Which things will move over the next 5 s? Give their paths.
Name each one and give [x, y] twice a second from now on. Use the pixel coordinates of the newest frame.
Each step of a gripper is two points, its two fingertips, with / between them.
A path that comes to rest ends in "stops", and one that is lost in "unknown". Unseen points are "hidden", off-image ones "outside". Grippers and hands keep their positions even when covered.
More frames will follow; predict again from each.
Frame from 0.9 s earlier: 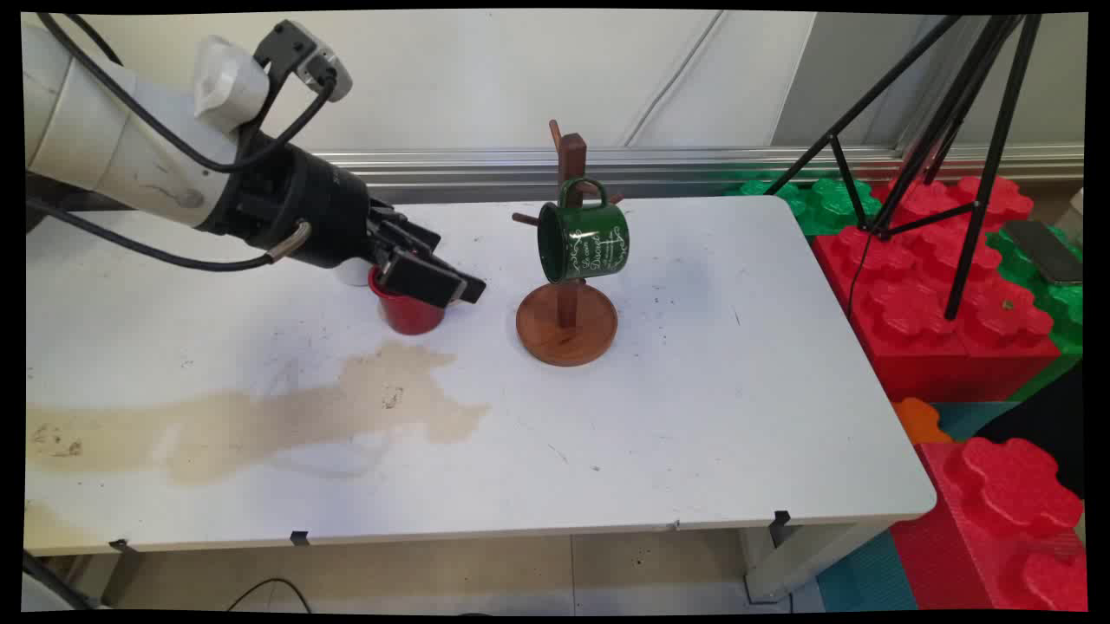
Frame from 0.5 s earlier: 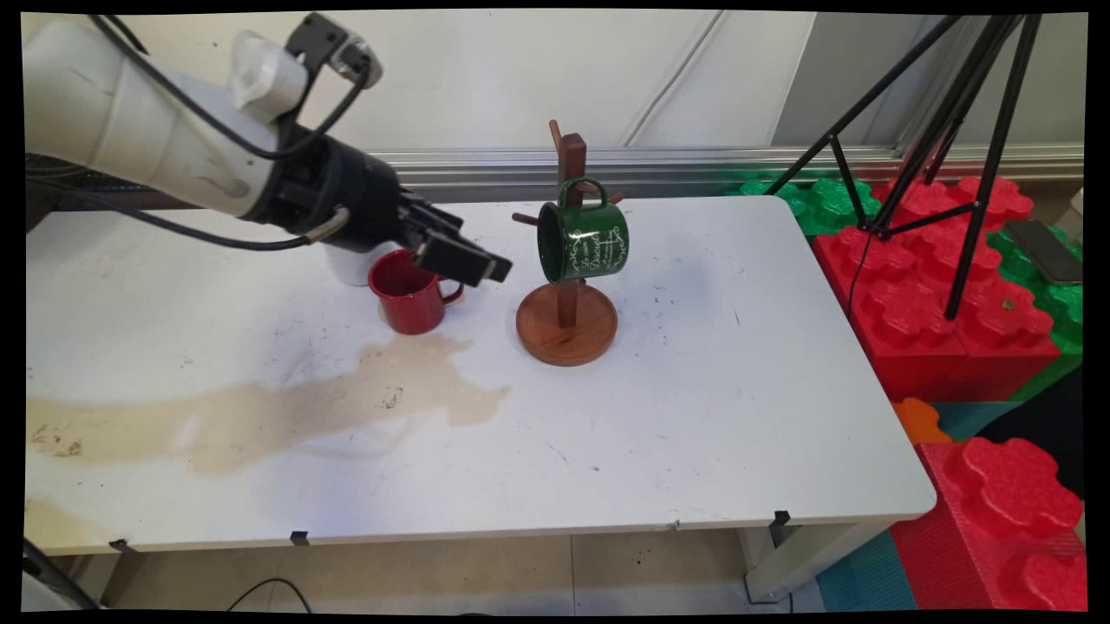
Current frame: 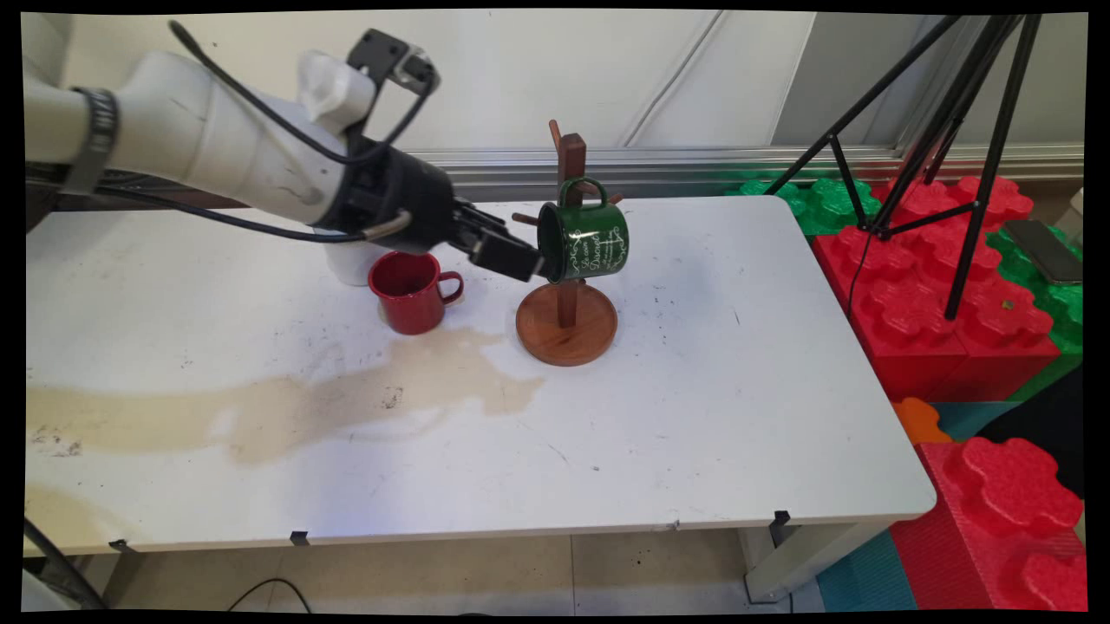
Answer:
green mug with white print: [583, 239] [583, 239] [583, 239] [585, 239] [587, 236] [589, 231] [595, 233] [594, 241] [566, 277] [532, 313] [427, 345]
robot gripper: [548, 269]/[501, 224] [594, 267]/[552, 224] [616, 265]/[577, 222] [625, 259]/[603, 234] [623, 252]/[614, 240] [620, 249]/[613, 237] [621, 253]/[614, 241] [614, 265]/[609, 252] [573, 310]/[573, 292] [526, 354]/[532, 332] [412, 385]/[422, 361]

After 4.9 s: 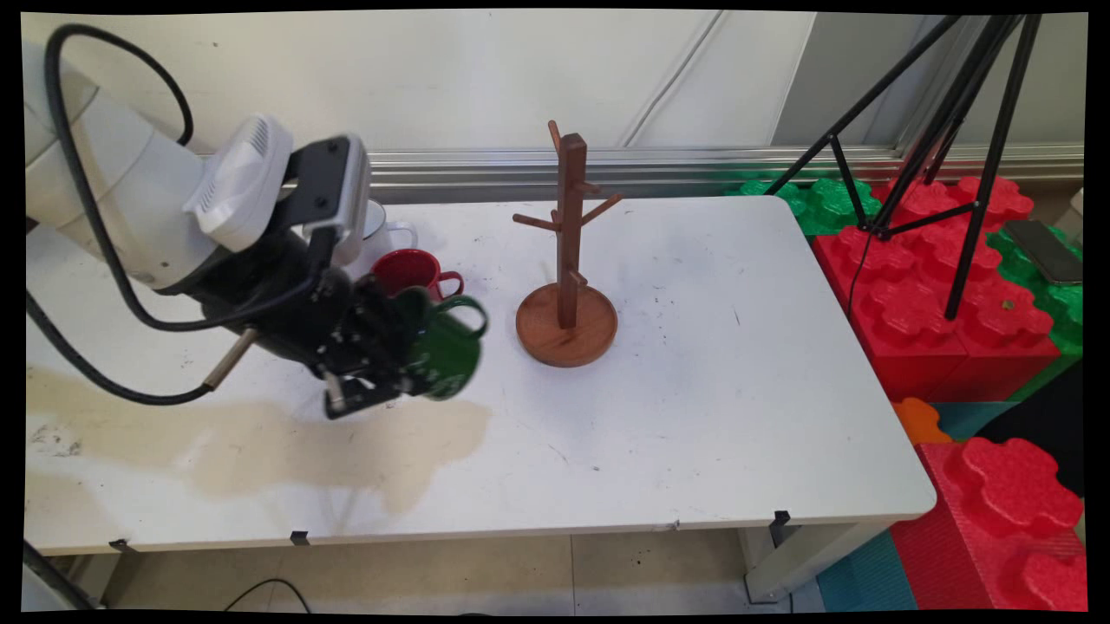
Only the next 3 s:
green mug with white print: [434, 345] [391, 348] [404, 361] [403, 375] [403, 385] [405, 391] [406, 395]
robot gripper: [418, 385]/[428, 361] [377, 389]/[387, 365] [385, 397]/[397, 373] [380, 410]/[393, 387] [376, 421]/[392, 395] [374, 430]/[395, 394] [373, 437]/[397, 393]

